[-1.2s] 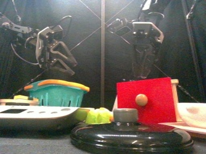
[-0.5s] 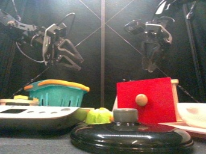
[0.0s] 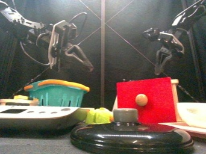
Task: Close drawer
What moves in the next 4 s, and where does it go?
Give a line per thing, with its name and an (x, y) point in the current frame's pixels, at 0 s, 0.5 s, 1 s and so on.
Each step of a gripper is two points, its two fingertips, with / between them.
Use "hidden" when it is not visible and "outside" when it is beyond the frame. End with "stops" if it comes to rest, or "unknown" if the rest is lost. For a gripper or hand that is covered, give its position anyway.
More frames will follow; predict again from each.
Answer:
red drawer with wooden knob: (147, 101) (147, 101) (147, 101) (147, 101) (147, 101) (148, 101) (149, 101) (150, 101) (151, 102)
left gripper: (92, 68)/(91, 71) (111, 79)/(109, 81) (126, 89)/(124, 91) (133, 93)/(131, 96) (133, 97)/(131, 100) (136, 98)/(134, 101) (139, 98)/(138, 101) (142, 98)/(141, 101) (143, 98)/(142, 101)
right gripper: (158, 74)/(156, 73) (159, 88)/(157, 87) (157, 92)/(155, 91) stops

